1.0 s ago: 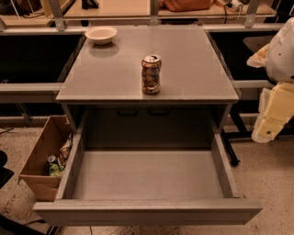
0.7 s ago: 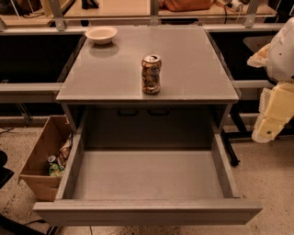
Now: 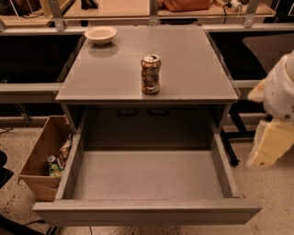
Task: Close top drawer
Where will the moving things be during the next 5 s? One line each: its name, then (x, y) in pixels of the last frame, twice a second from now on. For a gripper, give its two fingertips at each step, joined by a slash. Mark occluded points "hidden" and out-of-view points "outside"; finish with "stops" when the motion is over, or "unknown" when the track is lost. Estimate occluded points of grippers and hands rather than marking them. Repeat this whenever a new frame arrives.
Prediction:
gray top drawer: (148, 168) (148, 168) (148, 168) (148, 168) (148, 168) (148, 167) (147, 164) (148, 158) (148, 154) (148, 143) (148, 137)
robot gripper with yellow fingers: (249, 97)/(253, 165) (239, 164)/(239, 202) (219, 230)/(222, 233) outside outside outside (204, 230)/(209, 233) (202, 225)/(205, 230) (199, 213)/(204, 219) (197, 203)/(199, 206) (196, 186)/(197, 190)

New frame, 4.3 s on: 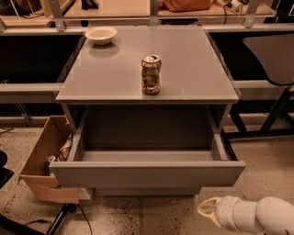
gray top drawer: (147, 145) (148, 139) (148, 134) (148, 129) (148, 127) (148, 125) (147, 124) stops
robot gripper with yellow fingers: (198, 208)/(199, 212) (196, 192)/(197, 195) (195, 175)/(196, 179) (194, 163)/(195, 166) (195, 158)/(195, 161) (196, 153)/(196, 156) (197, 149)/(197, 152) (198, 146)/(198, 150) (198, 145)/(198, 149) (198, 144)/(197, 153) (199, 145)/(198, 155)

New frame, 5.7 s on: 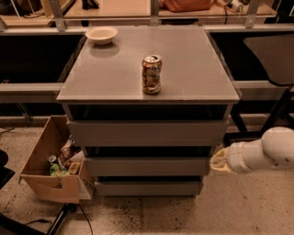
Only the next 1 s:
robot gripper with yellow fingers: (210, 162)/(211, 167) (227, 167)/(228, 172) (227, 170)/(229, 176)

